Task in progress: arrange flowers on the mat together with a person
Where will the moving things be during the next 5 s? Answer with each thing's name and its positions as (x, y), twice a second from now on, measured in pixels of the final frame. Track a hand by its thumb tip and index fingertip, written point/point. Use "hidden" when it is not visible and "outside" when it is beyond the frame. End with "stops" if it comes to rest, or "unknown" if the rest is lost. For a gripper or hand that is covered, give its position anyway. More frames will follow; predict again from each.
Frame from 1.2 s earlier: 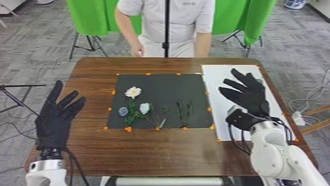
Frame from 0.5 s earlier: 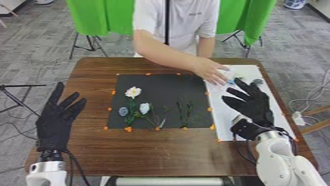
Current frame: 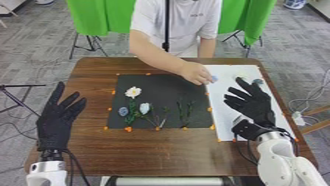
light blue flower: (212, 79) (161, 105) stops
left black-gloved robot hand: (85, 100)/(78, 93) (86, 99)/(79, 92) (87, 99)/(79, 92) (87, 98)/(79, 91) (87, 95)/(79, 89) (86, 92)/(79, 86) (86, 89)/(78, 82) stops
right black-gloved robot hand: (224, 100)/(225, 96) (221, 100)/(222, 95) (223, 97)/(224, 93) (241, 93)/(245, 82) (258, 87)/(255, 76) (255, 86)/(255, 77) (251, 85)/(255, 78) (253, 84)/(258, 79) (253, 81)/(257, 76) (223, 62)/(220, 58) (197, 87)/(196, 82)
person's bare hand: (210, 76)/(213, 82) (162, 101)/(160, 109) (153, 62)/(153, 69) (154, 52)/(153, 57) outside outside outside outside outside outside outside

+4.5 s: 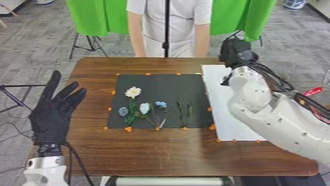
cream white flower: hidden (240, 77) (240, 77) (240, 77) (240, 77) (240, 77) (240, 77) (238, 78) (225, 85) (212, 92) (201, 98)
left black-gloved robot hand: (85, 89)/(77, 83) (86, 87)/(78, 80) (87, 87)/(79, 80) (88, 89)/(80, 82) (89, 93)/(82, 86) (92, 96)/(86, 89) (96, 99)/(89, 92) (98, 101)/(92, 95) (97, 101)/(91, 95) stops
right black-gloved robot hand: (223, 62)/(220, 58) (197, 87)/(196, 82) (187, 98)/(186, 93) (185, 99)/(183, 93) (180, 92)/(183, 83) (188, 93)/(192, 84) (199, 97)/(204, 89) (208, 101)/(212, 93) stops
person's bare hand: outside outside outside outside outside outside outside (150, 58)/(147, 63) (170, 71)/(168, 77) (190, 83)/(189, 92) (206, 94)/(206, 103)

